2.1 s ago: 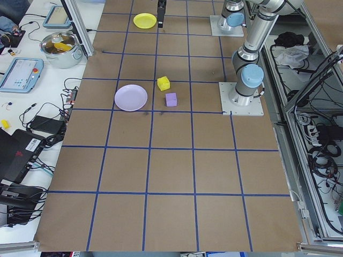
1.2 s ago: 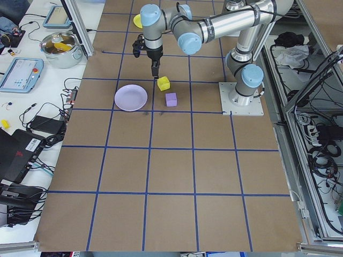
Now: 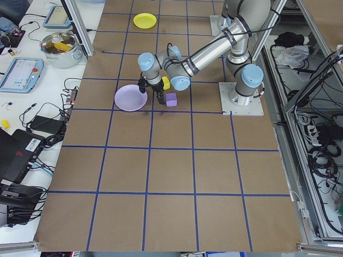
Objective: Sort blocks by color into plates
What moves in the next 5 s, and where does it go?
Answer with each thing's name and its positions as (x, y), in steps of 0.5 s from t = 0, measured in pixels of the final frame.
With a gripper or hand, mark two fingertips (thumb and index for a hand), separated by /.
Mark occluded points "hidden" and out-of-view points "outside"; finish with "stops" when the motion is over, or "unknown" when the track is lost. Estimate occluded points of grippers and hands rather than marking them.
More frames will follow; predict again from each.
purple block: (171, 100) (171, 100) (171, 100) (170, 98) (167, 96) (148, 94) (139, 94) (134, 94) (132, 95) (130, 96) (129, 97)
right gripper: (162, 104)/(162, 94) (164, 105)/(165, 95) (167, 105)/(167, 96) (168, 103)/(168, 95) (165, 100)/(165, 92) (145, 98)/(145, 90) (137, 97)/(138, 89) (132, 94)/(134, 86) (134, 88)/(134, 79) (135, 81)/(135, 72) (143, 80)/(142, 71)

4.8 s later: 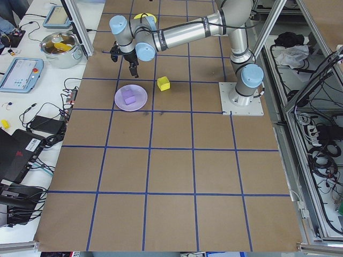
yellow block: (163, 84) (163, 84) (163, 84) (164, 81) (165, 75) (165, 68) (169, 55) (172, 45) (174, 42) (172, 43) (171, 45)
right gripper: (136, 78)/(135, 69) (151, 83)/(149, 73) (161, 87)/(160, 77) (163, 86)/(162, 77) (163, 79)/(162, 71) (163, 71)/(163, 64) (166, 58)/(167, 51) (170, 47)/(170, 41) (170, 44)/(171, 37) (168, 44)/(169, 37) (166, 45)/(166, 37)
human hand: outside outside outside outside outside outside (8, 5)/(12, 4) (26, 6)/(31, 5) (42, 7)/(48, 6) stops

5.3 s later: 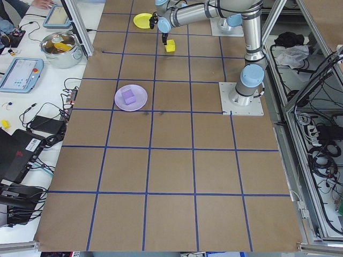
right gripper: (165, 45)/(165, 37) (163, 41)/(163, 33) (162, 37)/(162, 29) (162, 30)/(162, 23) (163, 27)/(163, 21) (163, 29)/(164, 22) (164, 29)/(165, 23) (164, 27)/(164, 21) (164, 24)/(164, 19) (164, 25)/(165, 19) (166, 28)/(167, 22)
left gripper: outside outside outside (159, 22)/(159, 16) (161, 26)/(161, 20) (165, 33)/(165, 26) (168, 40)/(168, 33) (170, 43)/(169, 36) (171, 47)/(170, 40) (171, 48)/(170, 41) (168, 45)/(167, 39)

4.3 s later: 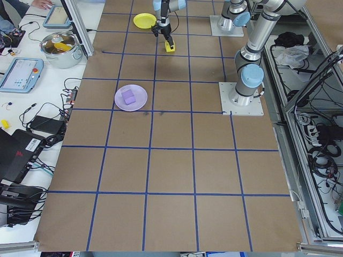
yellow block: (170, 46) (168, 43) (165, 40) (157, 28) (148, 15) (142, 9) (142, 13) (142, 18) stops
right gripper: (163, 23)/(164, 18) (165, 26)/(166, 20) (167, 30)/(168, 23) (166, 32)/(166, 25) (163, 32)/(164, 25) (162, 30)/(162, 23) (162, 30)/(163, 23) (163, 29)/(164, 22) stops
left gripper: (172, 49)/(171, 42) (169, 46)/(168, 40) (166, 43)/(166, 37) (157, 31)/(158, 25) (148, 19)/(149, 13) (143, 11)/(143, 5) (143, 13)/(143, 7) (143, 14)/(143, 8) (143, 15)/(143, 9) outside outside

